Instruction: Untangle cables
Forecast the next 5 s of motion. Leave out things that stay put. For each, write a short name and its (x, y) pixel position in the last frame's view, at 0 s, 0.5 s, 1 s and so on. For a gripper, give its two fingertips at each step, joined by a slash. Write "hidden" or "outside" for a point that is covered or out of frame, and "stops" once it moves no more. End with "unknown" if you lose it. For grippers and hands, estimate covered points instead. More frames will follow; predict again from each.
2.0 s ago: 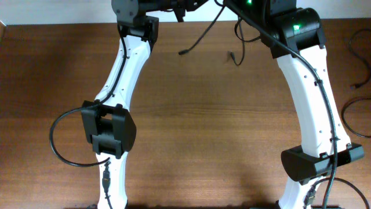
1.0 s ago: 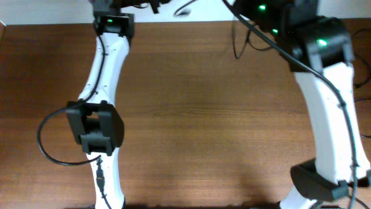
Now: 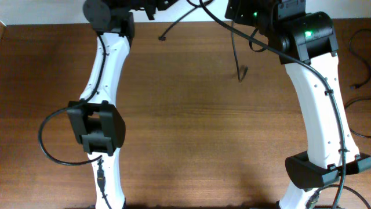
black cable with plugs: (209, 20) (217, 29) (208, 25) (166, 23) (210, 34) (208, 30) (210, 27) (200, 32) (219, 32) hidden (264, 38)
robot's left gripper: outside (210, 1)/(210, 1) (204, 5)/(204, 5) outside (192, 6)/(192, 6) outside outside outside outside outside outside
robot's right gripper: outside/(261, 4) outside outside outside outside/(292, 2) outside outside outside (268, 2)/(268, 2) outside (267, 6)/(267, 6)

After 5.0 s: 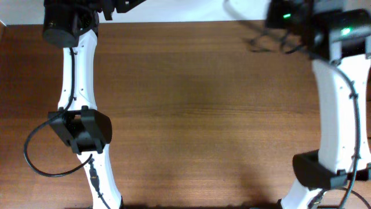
black cable with plugs: (264, 38) (264, 45) (253, 62) (245, 78) (246, 68) (242, 63) (224, 52) (198, 38) (188, 42) (193, 42) (212, 45)
robot's left gripper: outside (203, 12)/(203, 12) (251, 39)/(250, 41) (260, 34)/(254, 49) (260, 29)/(255, 41) (258, 35)/(258, 35) (222, 11)/(222, 11) (208, 3)/(208, 3) outside outside outside
robot's right gripper: (267, 6)/(267, 6) (266, 2)/(266, 2) (267, 7)/(267, 7) (267, 9)/(267, 9) (265, 9)/(265, 9) (256, 11)/(269, 9) (263, 4)/(306, 5) outside/(262, 23) outside/(243, 26) outside/(229, 15) (220, 6)/(220, 6)

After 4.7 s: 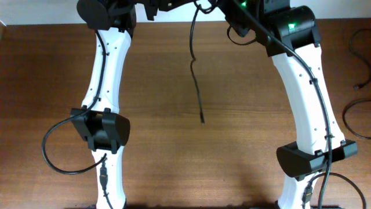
black cable with plugs: (198, 41) (221, 47) (245, 54) (274, 53) (305, 51) (317, 41) (321, 36) (342, 50) (319, 56) (323, 68) (325, 65)
robot's left gripper: outside outside outside outside outside outside/(196, 19) stops
robot's right gripper: outside/(228, 13) outside (271, 13)/(271, 13) (299, 14)/(299, 14) outside outside outside outside (320, 33)/(320, 33) (343, 53)/(343, 53) (320, 68)/(320, 68)

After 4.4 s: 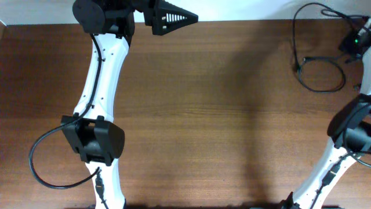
black cable with plugs: (322, 69) (324, 65) (326, 62) (326, 59) (319, 56) (316, 55) stops
robot's left gripper: outside/(197, 18) outside/(197, 18) outside/(197, 18) outside/(197, 20) outside/(198, 24) outside/(201, 26) outside/(148, 2) outside/(130, 1) outside/(108, 28) outside/(96, 74) (28, 13)/(82, 79)
robot's right gripper: (348, 46)/(349, 46) (319, 65)/(319, 65) (340, 60)/(340, 60) (353, 11)/(353, 11) (314, 44)/(339, 49) outside outside (325, 156)/(364, 161) (279, 138)/(298, 145) (280, 140)/(301, 153) (280, 140)/(301, 153)

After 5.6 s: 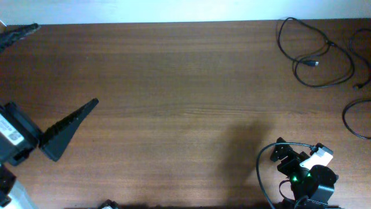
robot's left gripper: (37, 24)/(92, 91) (49, 27)/(98, 93) (95, 50)/(124, 96) (107, 98)/(128, 136) (68, 124)/(117, 148) (94, 122)/(133, 129) (101, 124)/(133, 124) (94, 131)/(125, 127) (88, 132)/(120, 127) (91, 130)/(124, 128) (88, 133)/(119, 126)

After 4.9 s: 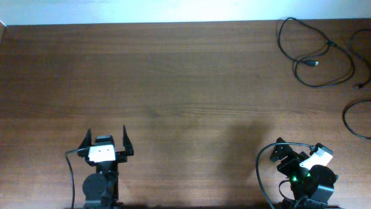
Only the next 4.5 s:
robot's left gripper: (91, 131)/(123, 128) (85, 135)/(115, 126) (88, 133)/(119, 127) (96, 130)/(128, 128) stops
robot's right gripper: (279, 140)/(300, 153) (279, 140)/(300, 153) (279, 140)/(300, 153) (279, 140)/(300, 153) (279, 140)/(300, 153) (279, 140)/(300, 153) (270, 122)/(302, 116) (265, 128)/(296, 123) (270, 126)/(302, 125) (273, 125)/(305, 126)

